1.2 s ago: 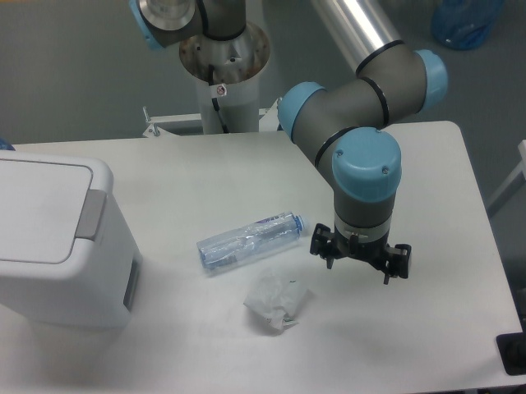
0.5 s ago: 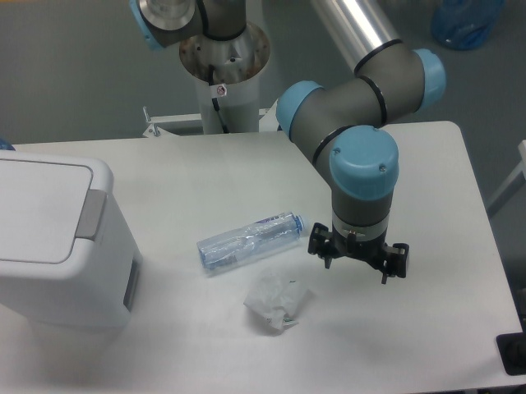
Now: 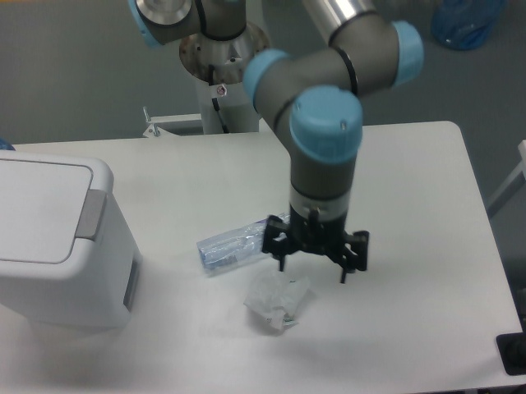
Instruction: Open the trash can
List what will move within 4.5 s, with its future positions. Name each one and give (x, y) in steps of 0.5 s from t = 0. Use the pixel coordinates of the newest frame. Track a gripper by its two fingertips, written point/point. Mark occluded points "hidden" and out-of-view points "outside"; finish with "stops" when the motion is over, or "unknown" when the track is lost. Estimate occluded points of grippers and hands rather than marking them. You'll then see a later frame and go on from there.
gripper: (343, 278)/(288, 267) (254, 256)/(190, 245) (174, 238)/(109, 226) (164, 236)/(101, 223) (162, 235)/(100, 222) (161, 235)/(100, 222) (162, 236)/(100, 223) (164, 240)/(101, 227) (288, 250)/(229, 247) (346, 264)/(291, 253)

